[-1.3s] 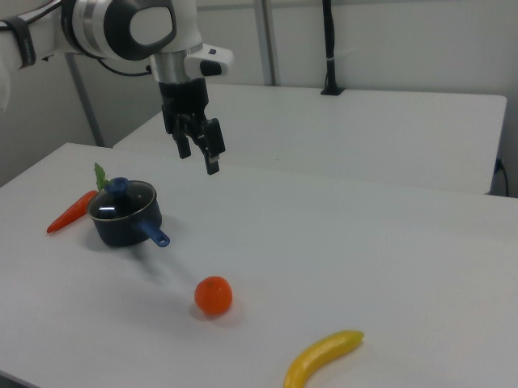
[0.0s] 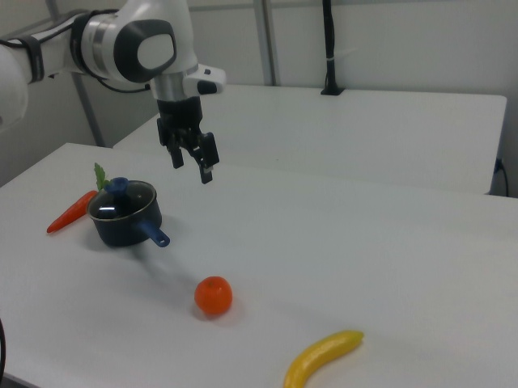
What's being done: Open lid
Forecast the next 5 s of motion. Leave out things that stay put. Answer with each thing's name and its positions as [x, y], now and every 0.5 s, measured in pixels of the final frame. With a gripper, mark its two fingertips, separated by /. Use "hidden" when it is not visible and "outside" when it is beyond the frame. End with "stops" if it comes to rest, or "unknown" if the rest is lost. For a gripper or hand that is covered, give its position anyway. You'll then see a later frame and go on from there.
glass lid with blue knob: [122, 200] [122, 200] [122, 200] [122, 200] [122, 200] [122, 200] [122, 200] [140, 191] [157, 181] [191, 190] [247, 221]
gripper: [206, 181]/[180, 168] [170, 167]/[143, 152] [141, 177]/[117, 163] [123, 186]/[99, 174] [125, 190]/[104, 179] [127, 191]/[108, 181] [124, 190]/[110, 183] [124, 183]/[109, 176] [138, 164]/[123, 155] [208, 177]/[194, 167] [267, 211]/[252, 200]

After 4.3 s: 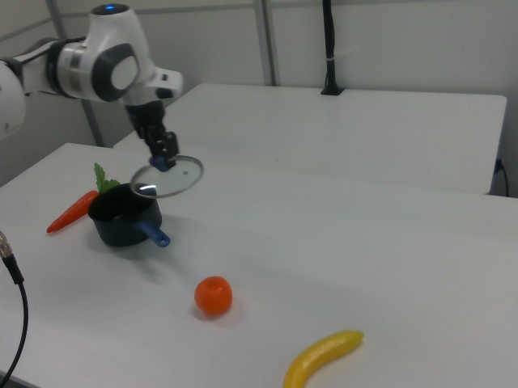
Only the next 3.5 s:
glass lid with blue knob: [167, 176] [222, 207] [266, 234] [263, 243] [260, 246] [256, 246] stops
gripper: [173, 166]/[159, 157] [246, 198]/[231, 187] [271, 226]/[257, 214] [268, 236]/[254, 225] [264, 237]/[250, 225] [263, 240]/[245, 226] [257, 206]/[233, 189] [216, 184]/[191, 168]

